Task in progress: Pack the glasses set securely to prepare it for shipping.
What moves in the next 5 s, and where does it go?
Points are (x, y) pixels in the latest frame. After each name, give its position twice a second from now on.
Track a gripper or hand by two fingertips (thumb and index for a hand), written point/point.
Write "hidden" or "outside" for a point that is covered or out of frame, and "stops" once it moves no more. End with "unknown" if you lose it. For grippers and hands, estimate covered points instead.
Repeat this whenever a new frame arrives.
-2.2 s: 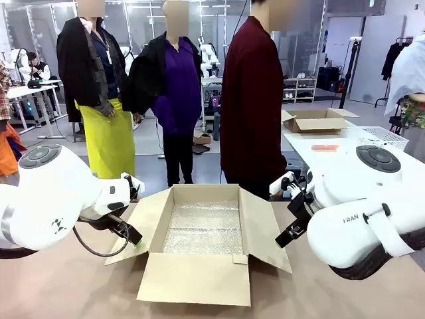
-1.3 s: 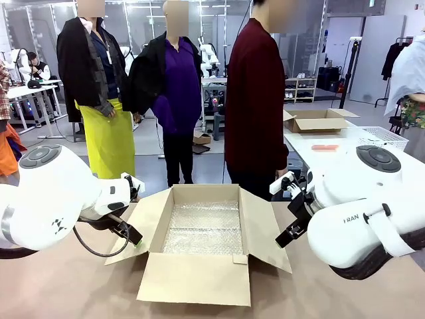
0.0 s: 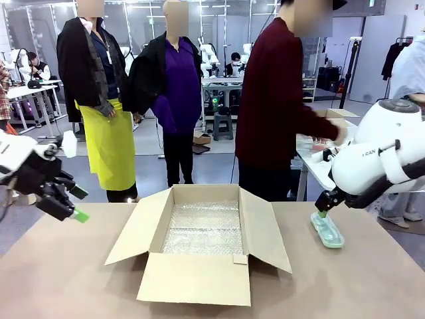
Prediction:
mint green glasses case: (327, 230) (327, 230) (327, 230) (327, 230) (327, 230) (327, 230) (328, 230) (323, 212) (304, 193) (258, 188) (219, 197)
pink glasses case: (325, 147) hidden hidden (317, 124) (309, 122) (308, 116) (308, 115) (306, 120) (304, 123) hidden hidden
human hand on the right: (343, 138)/(339, 146) outside outside outside (320, 118)/(313, 122) (313, 113)/(312, 119) (312, 115)/(310, 122) (308, 119)/(307, 126) (306, 122)/(304, 128) outside outside
human hand on the left: (313, 140)/(321, 142) outside outside outside (300, 122)/(307, 124) (306, 107)/(311, 109) (304, 108)/(309, 111) outside outside outside outside
robot's right gripper: (346, 207)/(321, 215) (350, 217)/(324, 223) (346, 220)/(321, 226) (345, 222)/(320, 227) (340, 229)/(315, 232) (322, 234)/(321, 234) (328, 233)/(318, 233) (330, 212)/(313, 214) (312, 195)/(297, 201) (251, 183)/(243, 193) (213, 196)/(210, 207)

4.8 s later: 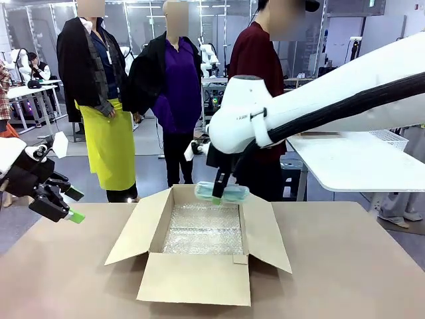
mint green glasses case: (222, 193) (216, 203) (210, 213) (207, 219) stops
human hand on the right: outside outside outside (309, 184)/(305, 191) (320, 213)/(322, 222) (315, 175)/(315, 184) (287, 170)/(280, 177) (283, 166)/(275, 171) outside outside outside
human hand on the left: outside outside outside (289, 120)/(296, 118) outside outside outside outside outside outside (307, 119)/(314, 118)
robot's right gripper: (222, 191)/(218, 202) (210, 205)/(207, 216) (206, 213)/(203, 226) (206, 206)/(203, 221) (207, 207)/(204, 222) (207, 207)/(204, 222) (210, 200)/(207, 216) (231, 180)/(228, 196) (276, 184)/(281, 201) (311, 191)/(320, 211) (311, 191)/(320, 211)

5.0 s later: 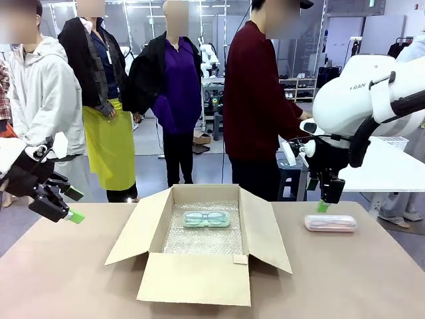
open brown cardboard box: (315, 122) (313, 119) (305, 111) (311, 127) (320, 135) (323, 138) stops
clear bubble wrap sheet: (335, 146) (335, 146) (337, 145) (346, 137) (355, 120) (341, 118) (311, 126) (302, 135) (303, 142) (303, 145) (307, 133)
human hand on the right: outside (320, 156)/(323, 164) (322, 150)/(320, 156) (348, 115)/(350, 118) (350, 81)/(352, 85) (336, 74)/(337, 79) (311, 84)/(311, 90) (327, 102)/(327, 110) outside outside (341, 122)/(339, 132)
human hand on the left: (307, 119)/(314, 118) (294, 121)/(299, 114) (287, 108)/(292, 102) (293, 112)/(298, 113) (298, 118)/(304, 121) (303, 117)/(310, 120) (307, 111)/(316, 112) (309, 116)/(318, 120) outside outside (307, 104)/(314, 104)
robot's right gripper: (311, 191)/(320, 211) (362, 188)/(347, 202) (388, 189)/(356, 188) (387, 193)/(354, 190) (388, 193)/(355, 190) (360, 190)/(337, 195) (339, 184)/(333, 199) (337, 187)/(335, 202) (337, 196)/(348, 211) (336, 206)/(345, 221) (331, 213)/(338, 229)

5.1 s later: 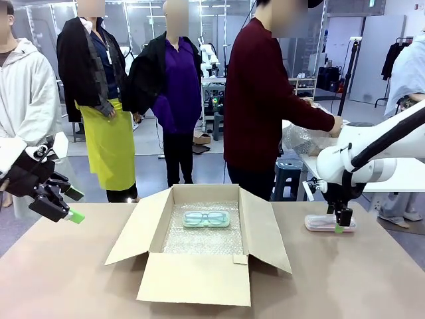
pink glasses case: (331, 223) (331, 223) (330, 223) (334, 208) (325, 193) (313, 179) (303, 181) (301, 180) (288, 182) (248, 191) (216, 203)
clear bubble wrap sheet: (307, 131) (304, 134) (306, 134) (306, 133) (309, 132) (314, 132) (318, 132) (320, 132) (322, 133) (323, 136) (324, 138)
human hand on the right: (341, 122)/(339, 132) (344, 124)/(343, 132) (331, 128)/(330, 135) (325, 127)/(323, 135) outside outside outside outside outside outside outside
human hand on the left: (307, 104)/(314, 104) outside (301, 106)/(307, 109) (301, 105)/(307, 108) outside outside (351, 122)/(355, 124) (350, 122)/(355, 125) outside outside outside
robot's right gripper: (330, 215)/(337, 232) (329, 222)/(334, 234) (330, 224)/(333, 231) (332, 212)/(336, 223) (335, 186)/(340, 197) (314, 178)/(319, 189) (300, 183)/(304, 195) (300, 181)/(304, 193) (290, 182)/(294, 193) (246, 193)/(247, 205) (219, 200)/(217, 212)

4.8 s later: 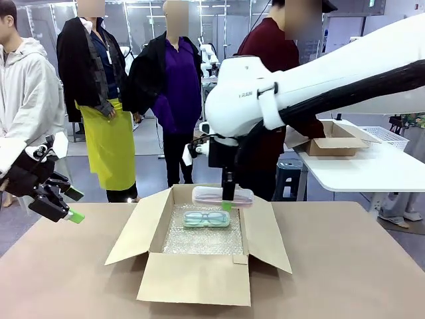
pink glasses case: (223, 197) (205, 211) (203, 227) (205, 233) (206, 236) (208, 239) stops
robot's right gripper: (227, 197)/(226, 209) (210, 210)/(208, 223) (208, 227)/(206, 240) (209, 231)/(207, 244) (212, 234)/(210, 250) (211, 227)/(208, 246) (214, 222)/(211, 241) (213, 225)/(210, 244) (213, 224)/(211, 243) (220, 190)/(216, 208) (257, 180)/(248, 197)

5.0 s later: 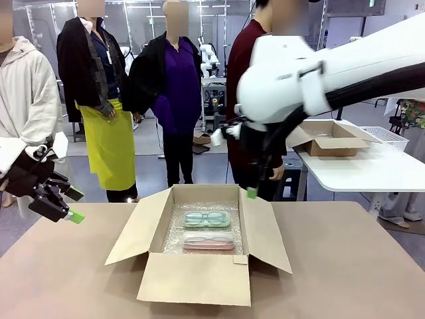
robot's left gripper: (82, 220)/(82, 198) (82, 220)/(82, 198) (82, 220)/(83, 198) (82, 220)/(83, 198) (82, 220)/(83, 198) (82, 220)/(83, 198) (83, 219)/(84, 197) (82, 220)/(83, 198) (83, 217)/(83, 199) (97, 208)/(94, 207) (115, 213)/(108, 219)
robot's right gripper: (257, 180)/(248, 197) (325, 180)/(310, 196) (367, 201)/(353, 215) stops

